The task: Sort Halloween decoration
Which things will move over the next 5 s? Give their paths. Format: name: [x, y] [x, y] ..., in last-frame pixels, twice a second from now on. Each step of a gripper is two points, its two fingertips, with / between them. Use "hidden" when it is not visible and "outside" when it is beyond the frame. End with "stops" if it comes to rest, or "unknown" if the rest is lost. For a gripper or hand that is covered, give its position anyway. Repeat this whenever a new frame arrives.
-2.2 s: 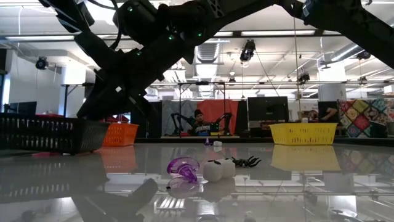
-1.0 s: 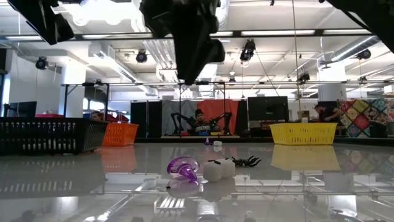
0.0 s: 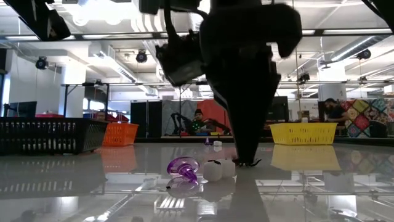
black toy spider: [246, 162] [237, 158] [199, 134] [164, 112] [139, 100] [134, 99] [133, 99] hidden hidden hidden hidden
robot's left gripper: [41, 36]/[30, 23] [42, 36]/[31, 23] [43, 36]/[32, 23] [64, 38]/[58, 28] [75, 40]/[72, 33] [82, 42]/[82, 37] [87, 40]/[88, 35] [87, 40]/[89, 35] [89, 45]/[90, 40] stops
robot's right gripper: [253, 157]/[251, 156] [258, 184]/[257, 183] [228, 149]/[228, 149] [168, 117]/[168, 117] [139, 108]/[139, 108] [128, 93]/[129, 93] [132, 98]/[132, 98] [128, 110]/[129, 110] [127, 111]/[127, 111] [124, 109]/[127, 112] [156, 105]/[158, 107]

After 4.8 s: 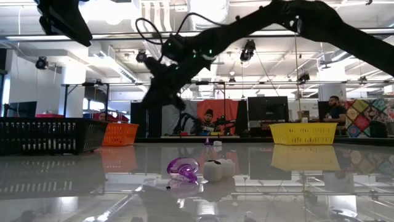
purple spinning top: [207, 142] [207, 142] [207, 142] [208, 142] [209, 142] [209, 142] [213, 134] [234, 118] [255, 112] hidden hidden
robot's left gripper: [89, 44]/[91, 39] [88, 44]/[88, 38] [90, 40]/[89, 34] [93, 37]/[92, 30] stops
robot's right gripper: [139, 106]/[142, 109] [179, 107]/[181, 109] [191, 117]/[194, 119] [207, 139]/[211, 139] [208, 139]/[211, 140] [210, 142]/[212, 142] [213, 138]/[213, 138] [233, 116]/[233, 116] [273, 108]/[273, 108] [302, 118]/[302, 118] [304, 124]/[304, 124]

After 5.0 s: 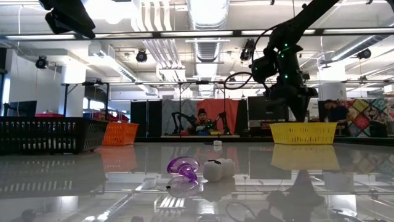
robot's left gripper: [94, 37]/[93, 30] [93, 37]/[94, 30] [94, 37]/[94, 30] [110, 35]/[112, 27] [136, 40]/[138, 31] [144, 43]/[145, 32] [139, 35]/[136, 21] [134, 31]/[129, 15] stops
robot's right gripper: [304, 124]/[304, 124] [296, 125]/[297, 125] [295, 125]/[299, 125] [290, 109]/[292, 108] [290, 80]/[291, 81] [294, 75]/[296, 77] [312, 59]/[313, 62] [377, 70]/[376, 75] outside outside outside

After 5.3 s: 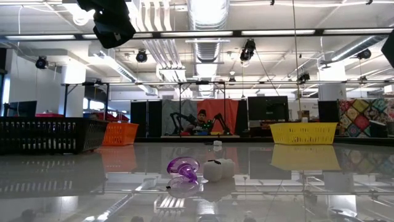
small white toy: hidden hidden hidden hidden hidden [299, 71] [222, 18] [175, 3] [174, 6] [172, 9] [164, 9]
robot's left gripper: [132, 32]/[127, 17] [132, 32]/[127, 17] [132, 32]/[128, 17] [133, 32]/[128, 17] [142, 30]/[139, 15] [165, 17]/[163, 2] [177, 13]/outside [176, 7]/outside [176, 8]/outside [171, 11]/[171, 10] [171, 13]/[171, 13]
robot's right gripper: outside outside outside outside outside [294, 75]/[294, 76] [229, 23]/[229, 24] [182, 12]/[182, 12] [175, 6]/[175, 6] [174, 13]/[174, 14] [173, 11]/[175, 15]

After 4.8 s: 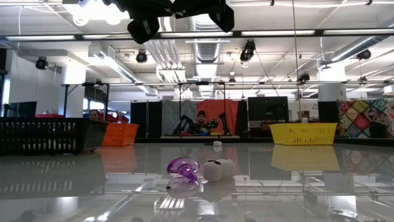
small white toy: [171, 11] [149, 16] [92, 79] [67, 95] [65, 111] hidden hidden hidden hidden hidden hidden
robot's left gripper: [171, 11]/[171, 11] [155, 33]/[155, 33] [85, 78]/[85, 78] [63, 86]/[63, 86] [62, 108]/[61, 106] [69, 100]/[68, 96] [89, 61]/[89, 56] [86, 52]/[83, 47] [71, 48]/[66, 44] [67, 41]/[61, 36] [66, 39]/[59, 34]
robot's right gripper: [174, 13]/[174, 14] [174, 9]/[179, 20] [199, 30]/[201, 38] [219, 48]/[220, 53] [230, 54]/[229, 58] [231, 55]/[230, 59] [231, 58]/[231, 61] [227, 56]/[229, 60] [227, 58]/[236, 65] [250, 95]/[264, 100] outside

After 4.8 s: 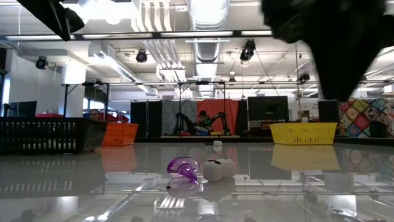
translucent spinning top: hidden hidden hidden hidden hidden hidden [375, 85] [338, 80] [299, 77] [293, 88] [296, 104]
robot's left gripper: [66, 39]/[59, 34] [66, 40]/[59, 34] [66, 40]/[59, 34] [66, 40]/[59, 34] [66, 40]/[59, 34] [64, 39]/[56, 34] [58, 44]/[51, 40] [60, 45]/[54, 41] [64, 47]/[60, 43] [75, 49]/[73, 48] [76, 51]/[77, 49]
robot's right gripper: [332, 98]/[343, 100] outside outside outside outside outside outside [348, 82]/[348, 82] [300, 80]/[300, 80] [296, 91]/[296, 91] [299, 107]/[299, 107]

